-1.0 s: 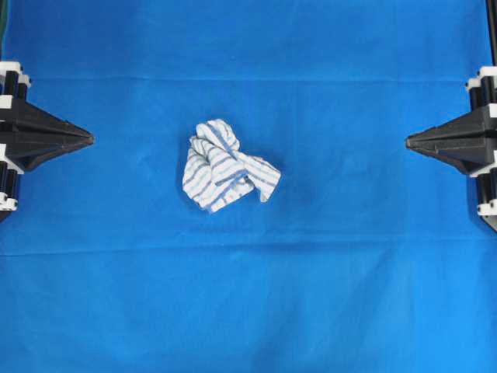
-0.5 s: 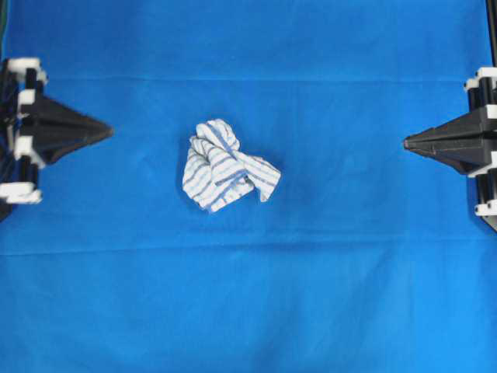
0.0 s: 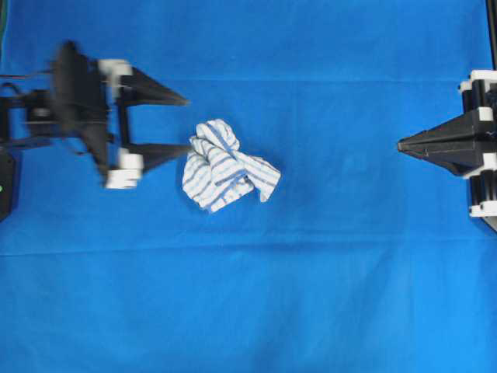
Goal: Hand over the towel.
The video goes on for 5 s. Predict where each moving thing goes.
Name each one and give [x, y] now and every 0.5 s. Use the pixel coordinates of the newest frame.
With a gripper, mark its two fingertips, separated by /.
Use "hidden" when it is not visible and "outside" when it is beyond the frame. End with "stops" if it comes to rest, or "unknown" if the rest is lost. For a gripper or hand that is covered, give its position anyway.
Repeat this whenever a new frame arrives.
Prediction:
blue-striped white towel: [228, 167] [228, 167] [226, 163] [224, 159] [223, 155] [224, 155] [220, 154] [201, 151] [198, 152] [199, 153] [203, 154]
left gripper: [189, 102]/[191, 148] [224, 130]/[230, 168] [216, 126]/[221, 159] [208, 121]/[213, 151] [200, 117]/[204, 142] [201, 117]/[205, 143] [201, 118]/[206, 144] [201, 118]/[206, 144] [203, 115]/[207, 145] [208, 108]/[209, 150] [153, 94]/[151, 151]
right gripper: [398, 144]/[398, 148] [391, 145]/[391, 150] [390, 146]/[390, 150] [389, 146]/[389, 151] [388, 146]/[388, 151] [366, 147]/[365, 159] [270, 146]/[269, 195] [198, 153]/[196, 205] [192, 159]/[190, 203] [195, 167]/[195, 188] [207, 169]/[206, 187]

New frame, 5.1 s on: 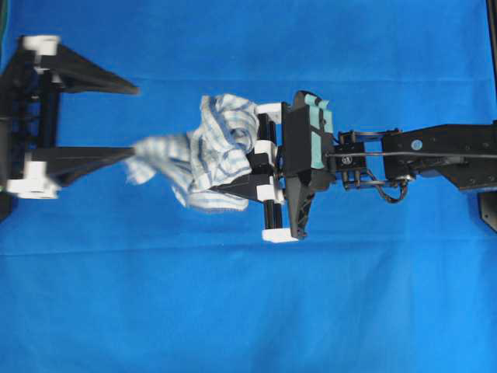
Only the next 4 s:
blue-striped white towel: [203, 154] [217, 169] [223, 175] [227, 176] [229, 176] [232, 175] stops
left gripper: [139, 91]/[136, 152] [117, 92]/[115, 152] [117, 92]/[115, 152] [118, 92]/[115, 152] [118, 92]/[116, 152] [118, 92]/[116, 152] [119, 93]/[115, 153] [106, 93]/[103, 154] [49, 95]/[46, 154]
right gripper: [210, 169]/[209, 188] [214, 172]/[213, 190] [212, 174]/[210, 191] [213, 171]/[211, 189] [222, 161]/[220, 186] [236, 147]/[234, 181] [261, 127]/[260, 168] [286, 123]/[288, 165] [386, 120]/[388, 162]

